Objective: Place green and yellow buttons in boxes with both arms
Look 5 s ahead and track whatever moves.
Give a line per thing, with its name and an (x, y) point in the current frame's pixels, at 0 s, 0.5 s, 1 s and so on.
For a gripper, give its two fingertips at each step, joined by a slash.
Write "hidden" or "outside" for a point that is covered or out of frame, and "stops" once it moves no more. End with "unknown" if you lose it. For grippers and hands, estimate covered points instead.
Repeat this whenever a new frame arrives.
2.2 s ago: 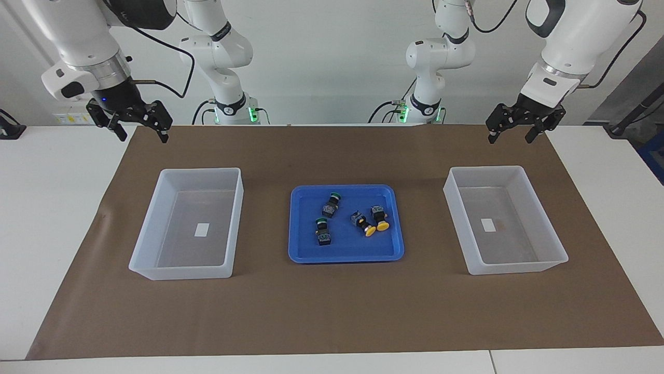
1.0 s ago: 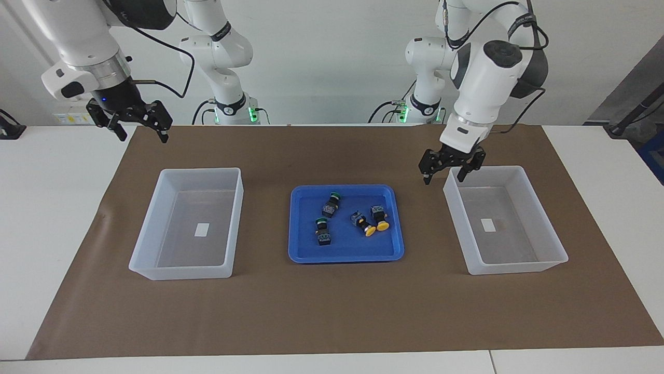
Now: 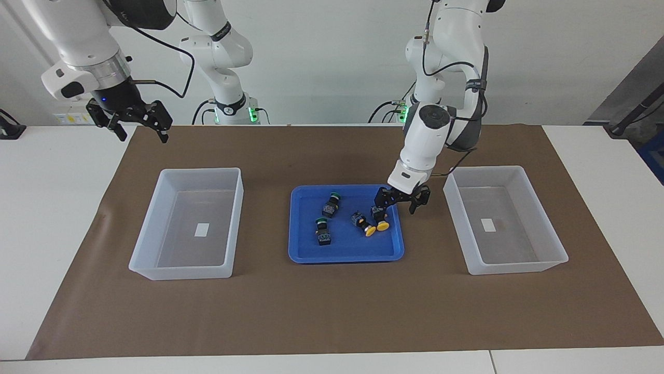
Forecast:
yellow button: (380, 218) (380, 218) (380, 218) (380, 220) (392, 222) (435, 224) (473, 226) (490, 229) (485, 233) stops
robot's left gripper: (384, 214)/(411, 212) (371, 213)/(397, 210) (369, 214)/(390, 212) (374, 220)/(385, 218) (378, 222)/(390, 220) (431, 222)/(443, 217) (489, 220)/(501, 218) (481, 224)/(493, 223) (484, 219)/(510, 217) (451, 218)/(479, 211) (405, 227)/(427, 215)
robot's right gripper: (125, 138)/(163, 140) (125, 138)/(163, 140) (125, 138)/(163, 140) (125, 138)/(163, 140) (125, 138)/(163, 140) (125, 138)/(163, 140) (125, 138)/(163, 140) (151, 161)/(189, 161) (241, 209)/(273, 212) (297, 231)/(328, 233) (316, 242)/(343, 243)

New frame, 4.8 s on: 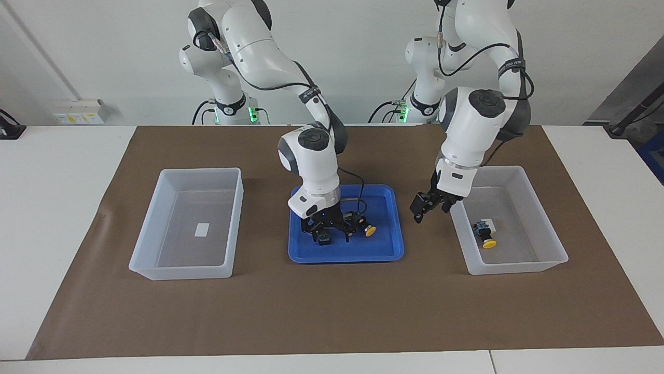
yellow button: (364, 223) (364, 223) (364, 223) (364, 223) (364, 223) (385, 228) (441, 225) (487, 222) (498, 224) (507, 226) (507, 226)
green button: (323, 232) (325, 232) (315, 226) (247, 217) (195, 232) (188, 240) stops
green button: hidden hidden (331, 205) (331, 205) (331, 205) (331, 205) (331, 205) (331, 205) (331, 205) (330, 205) (315, 207)
robot's left gripper: (420, 221)/(445, 211) (399, 233)/(419, 220) (379, 244)/(397, 230) (359, 239)/(377, 227) (357, 233)/(363, 229) (376, 238)/(377, 237) (436, 234)/(438, 232) (482, 224)/(484, 223) (505, 217)/(509, 216) (496, 213)/(522, 211) (497, 195)/(527, 195)
robot's right gripper: (316, 240)/(345, 241) (319, 244)/(333, 243) (310, 237)/(323, 238) (221, 222)/(237, 222) (181, 241)/(196, 240) (172, 248)/(203, 244) (225, 220)/(257, 221) (292, 209)/(320, 214) (318, 197)/(344, 201) (322, 210)/(340, 213) (313, 215)/(325, 217)

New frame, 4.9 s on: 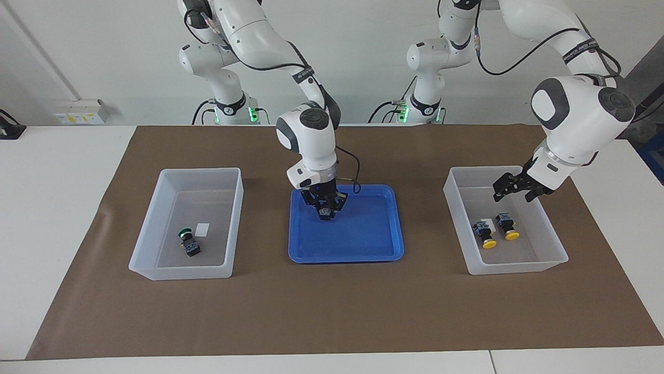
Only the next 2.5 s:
green button: (327, 208) (238, 203) (203, 209) (207, 216) stops
robot's left gripper: (499, 198)/(529, 198) (481, 166)/(514, 166) (487, 130)/(522, 129) stops
robot's right gripper: (319, 214)/(331, 217) (231, 208)/(246, 208) (196, 218)/(210, 214) (203, 224)/(216, 220) (190, 227)/(217, 221) (169, 204)/(204, 206)

